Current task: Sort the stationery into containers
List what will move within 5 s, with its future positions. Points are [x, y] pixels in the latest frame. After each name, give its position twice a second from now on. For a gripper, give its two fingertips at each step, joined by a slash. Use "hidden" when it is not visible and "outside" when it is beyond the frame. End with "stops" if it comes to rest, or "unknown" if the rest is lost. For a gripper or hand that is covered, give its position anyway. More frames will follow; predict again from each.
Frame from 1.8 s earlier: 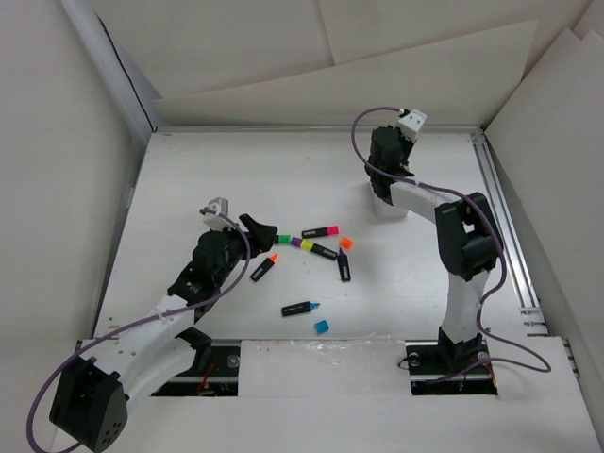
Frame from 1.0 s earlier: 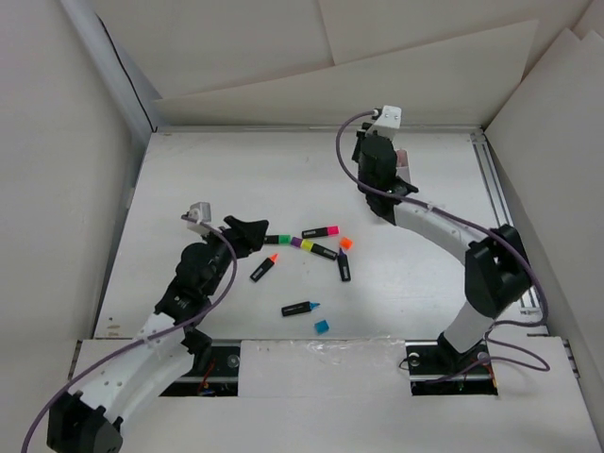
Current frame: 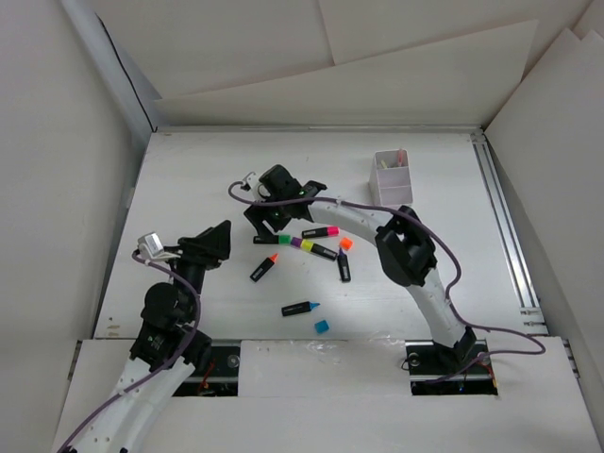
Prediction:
green-capped highlighter: [272, 240] [272, 238] [267, 231] [336, 148] hidden hidden hidden hidden hidden hidden [394, 183]
left gripper: [228, 220]/[230, 231] [221, 221]/[224, 231] [219, 221]/[222, 230] [264, 223]/[261, 232] [288, 229]/[284, 239] [292, 229]/[287, 239] [292, 229]/[287, 239] [292, 228]/[287, 238] [292, 228]/[287, 238] [292, 228]/[287, 238] [283, 222]/[279, 232]
right gripper: [261, 237]/[280, 229] [264, 238]/[276, 230] [262, 235]/[271, 227] [332, 152]/[343, 150] [401, 163]/[411, 167] [390, 173]/[399, 178] [390, 175]/[398, 183] [389, 175]/[398, 185] [387, 174]/[399, 186] [384, 173]/[399, 188] [328, 209]/[344, 210]

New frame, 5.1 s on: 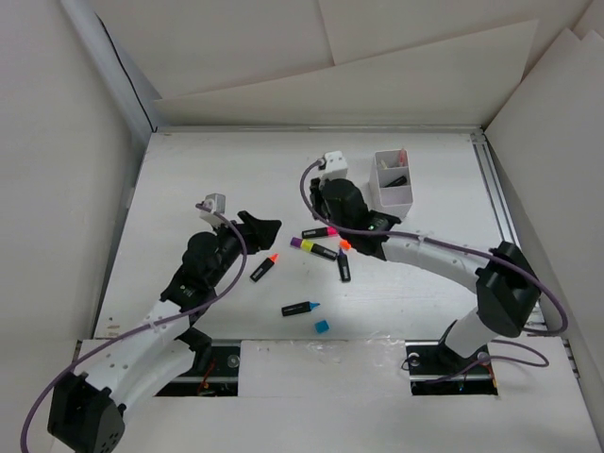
yellow-capped highlighter: [319, 250] [319, 250] [318, 251] [319, 249] [335, 224] [374, 178] hidden hidden hidden [398, 186] [398, 186]
right gripper: [314, 218]/[330, 215] [309, 248]/[326, 235] [308, 257]/[322, 244] [312, 250]/[322, 242] [329, 224]/[339, 219] [372, 177]/[383, 180] [391, 173]/[401, 178] [391, 176]/[401, 182] [390, 178]/[400, 185] [384, 177]/[400, 186] [338, 191]/[356, 192]

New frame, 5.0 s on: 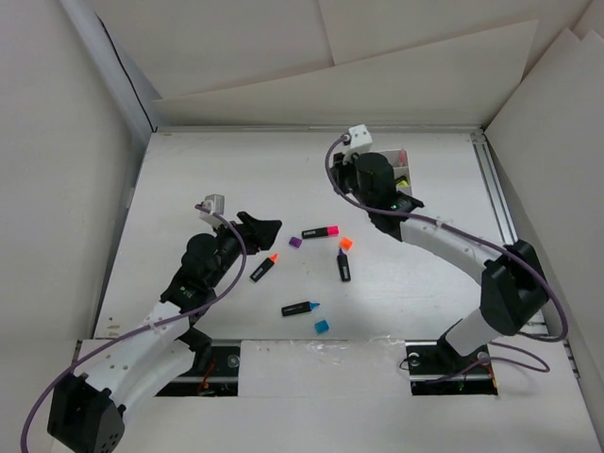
pink-capped highlighter: [320, 232] [320, 232] [321, 230] [322, 227] [327, 217] [362, 175] [407, 158] hidden hidden hidden hidden
left gripper: [281, 221]/[277, 230] [275, 219]/[271, 228] [271, 218]/[268, 227] [268, 217]/[265, 227] [269, 218]/[267, 228] [273, 219]/[270, 229] [278, 220]/[275, 229] stops
right gripper: [336, 192]/[354, 193] [320, 228]/[334, 218] [315, 232]/[327, 222] [313, 228]/[323, 220] [319, 216]/[329, 209] [357, 173]/[368, 173] [404, 153]/[413, 161] [397, 162]/[408, 171] [390, 171]/[403, 180] [382, 179]/[397, 186] [374, 186]/[390, 190]

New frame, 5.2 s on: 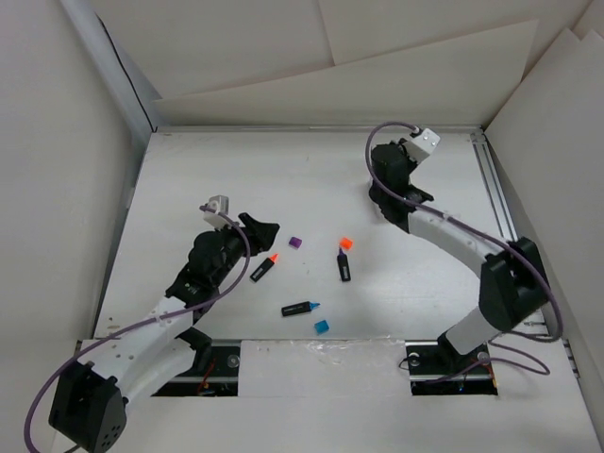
left gripper: [279, 225]/[276, 234] [268, 245]/[275, 258] [261, 259]/[276, 272] [260, 261]/[278, 271] [257, 263]/[277, 273] [256, 264]/[276, 275] [258, 264]/[276, 275] [260, 265]/[274, 274] [263, 266]/[274, 273] [265, 266]/[276, 272] [267, 263]/[278, 269]
right gripper: [371, 189]/[388, 192] [352, 212]/[363, 225] [339, 230]/[347, 249] [338, 236]/[346, 254] [338, 236]/[346, 254] [337, 237]/[346, 254] [334, 240]/[343, 256] [333, 242]/[342, 258] [332, 245]/[341, 259] [334, 246]/[343, 261] [338, 246]/[347, 260]

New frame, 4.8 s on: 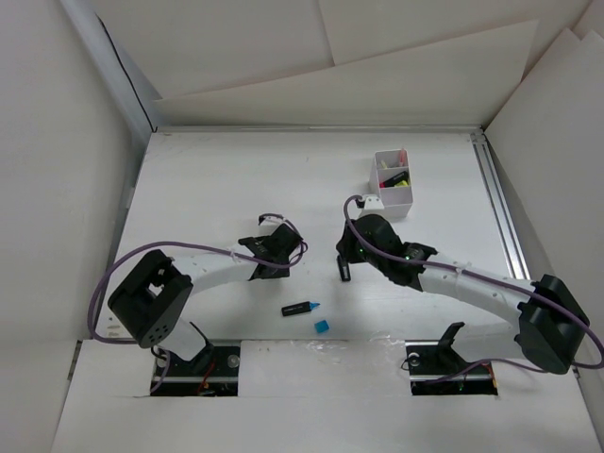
uncapped orange highlighter: hidden hidden hidden [304, 252] [304, 250] [305, 248] [306, 246] [306, 244] [307, 242] stops
left gripper: [266, 265]/[277, 271] [268, 261]/[279, 266] [280, 258]/[290, 263] [295, 255]/[306, 260] [298, 252]/[308, 257] [299, 249]/[308, 255] [301, 246]/[309, 252] [302, 243]/[310, 250] [303, 241]/[311, 248] [305, 238]/[312, 245] [306, 235]/[313, 243]
right gripper: [337, 246]/[345, 261] [338, 246]/[348, 258] [343, 246]/[355, 256] [350, 247]/[362, 253] [349, 246]/[361, 252] [347, 244]/[358, 250] [345, 242]/[356, 249] [344, 241]/[354, 248] [342, 239]/[352, 246] [340, 237]/[350, 245] [339, 236]/[348, 243]

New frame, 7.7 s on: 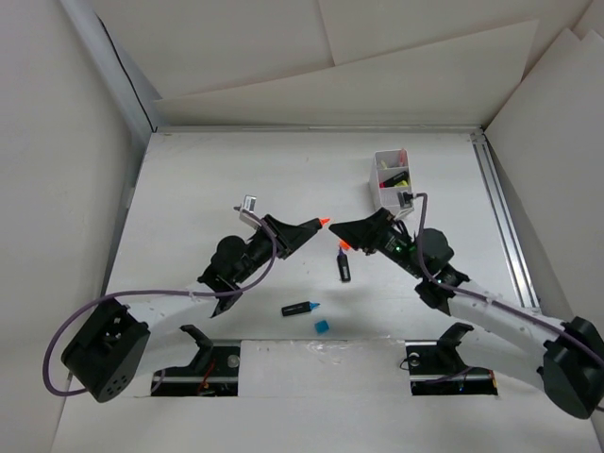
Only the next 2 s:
right gripper: [329, 226]/[337, 236] [351, 242]/[351, 251] [347, 240]/[348, 250] [345, 240]/[353, 246] [345, 241]/[358, 241]

